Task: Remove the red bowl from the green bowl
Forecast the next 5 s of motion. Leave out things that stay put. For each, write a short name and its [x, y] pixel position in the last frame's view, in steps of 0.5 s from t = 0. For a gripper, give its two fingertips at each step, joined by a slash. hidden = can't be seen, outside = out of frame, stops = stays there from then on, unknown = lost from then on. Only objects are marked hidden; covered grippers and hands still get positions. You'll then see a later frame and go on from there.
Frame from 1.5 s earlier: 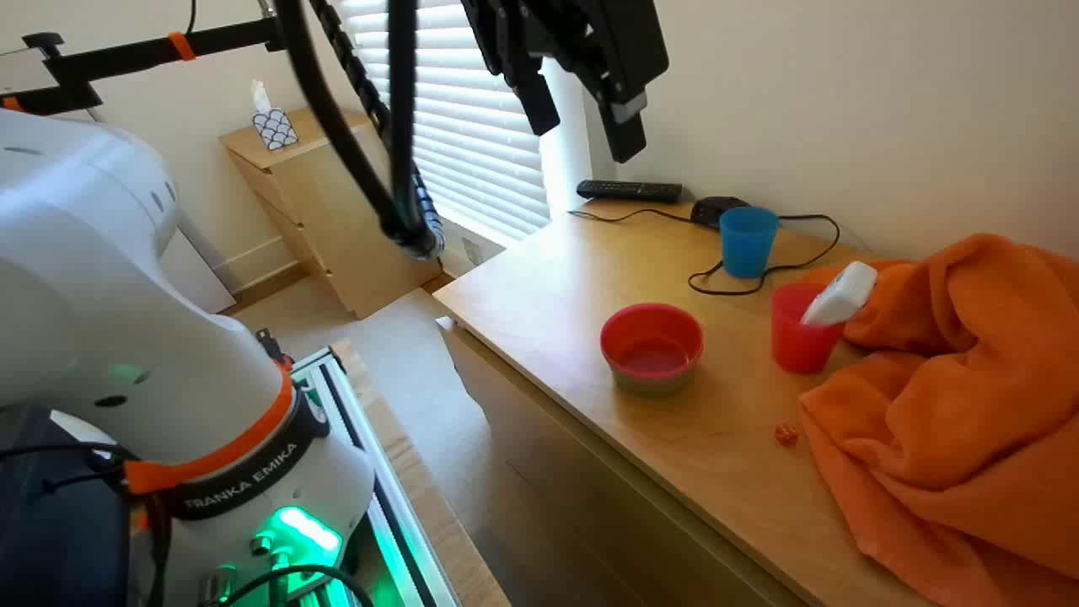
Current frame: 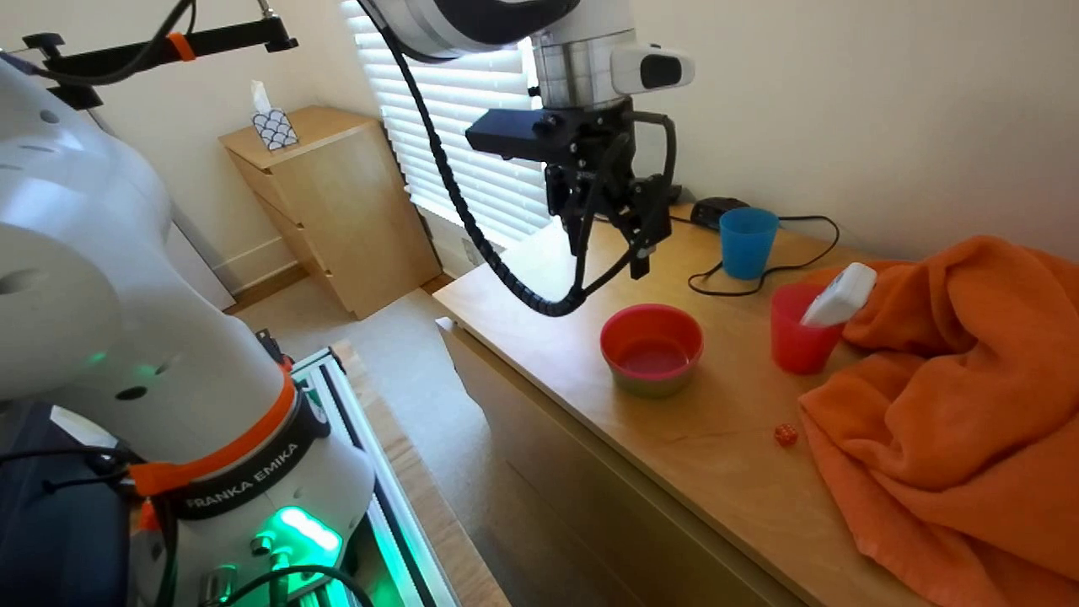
red bowl: [651, 346] [651, 346] [651, 346] [651, 343] [652, 339] [652, 335] [660, 328] [673, 298] [682, 255] [670, 221] [652, 202]
gripper: [639, 274]/[582, 254] [648, 279]/[591, 259] [632, 315]/[586, 296] [611, 329]/[596, 322] [608, 327]/[602, 324] [609, 319]/[606, 318] [617, 311]/[615, 310] [629, 274]/[626, 274] [630, 261]/[627, 261] [629, 198]/[627, 200] [615, 221]/[612, 222]

